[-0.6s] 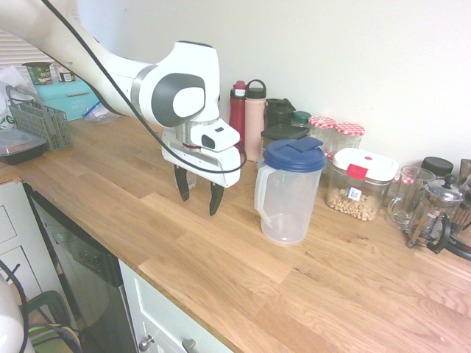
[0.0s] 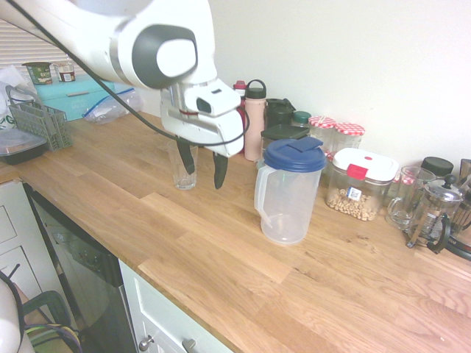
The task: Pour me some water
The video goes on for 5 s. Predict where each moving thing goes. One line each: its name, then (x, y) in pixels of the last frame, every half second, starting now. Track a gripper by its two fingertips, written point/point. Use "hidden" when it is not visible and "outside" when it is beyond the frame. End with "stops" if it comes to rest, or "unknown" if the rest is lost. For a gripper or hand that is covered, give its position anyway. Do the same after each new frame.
clear plastic pitcher with blue lid: (288, 191) (288, 191) (288, 191) (288, 191) (288, 191) (288, 191) (285, 191) (261, 177) (232, 163) (199, 158) (201, 150)
gripper: (219, 182)/(194, 170) (239, 159)/(209, 142) (276, 185)/(245, 168) (281, 186)/(252, 171) (278, 192)/(254, 179) (272, 187)/(259, 180) (267, 188)/(264, 186) (261, 170)/(258, 169) (225, 140)/(222, 140) (195, 135)/(192, 136) (199, 119)/(196, 120)

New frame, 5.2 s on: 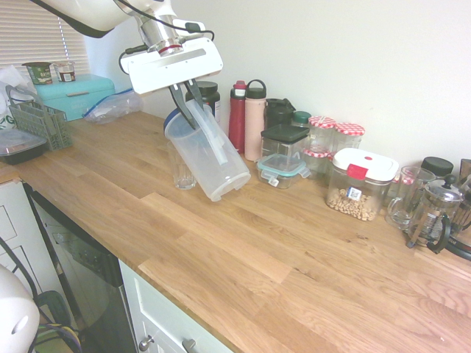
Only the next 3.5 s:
clear plastic pitcher with blue lid: (205, 151) (209, 153) (207, 143) (231, 136) (267, 156) (304, 185) (318, 197) (321, 203)
gripper: (202, 119)/(199, 120) (205, 122)/(202, 123) (205, 122)/(202, 123) (218, 100)/(216, 100) (249, 128)/(245, 128) (286, 176)/(283, 175) (294, 192)/(292, 190) (296, 198)/(294, 196)

